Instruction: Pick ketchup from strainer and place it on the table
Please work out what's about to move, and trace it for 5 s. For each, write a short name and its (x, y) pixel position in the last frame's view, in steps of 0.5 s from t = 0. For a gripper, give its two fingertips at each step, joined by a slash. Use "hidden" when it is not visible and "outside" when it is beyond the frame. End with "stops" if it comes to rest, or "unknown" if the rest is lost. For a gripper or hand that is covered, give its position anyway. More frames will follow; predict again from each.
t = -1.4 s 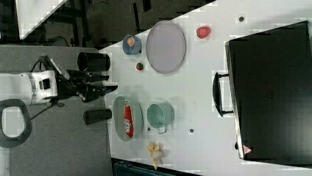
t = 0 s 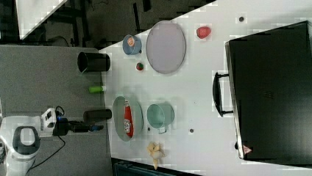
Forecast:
red ketchup bottle: (128, 120) (128, 120) (128, 120) (128, 120) (128, 120) (123, 116) (110, 108) (122, 97) (164, 86) (187, 91) (189, 94)
black robot gripper: (103, 127)/(97, 124) (115, 125)/(109, 123) (127, 123)/(122, 122) (132, 123)/(127, 122) (132, 125)/(127, 123) (128, 123)/(123, 121) (117, 116)/(110, 114) (129, 107)/(122, 105) (170, 99)/(162, 95) (191, 103)/(184, 100) (196, 105)/(186, 99)

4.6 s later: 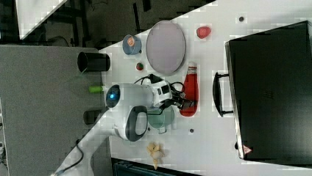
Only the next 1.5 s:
black robot gripper: (194, 104)/(187, 101) (196, 105)/(186, 98) (172, 102)/(159, 93) (152, 99)/(137, 88)

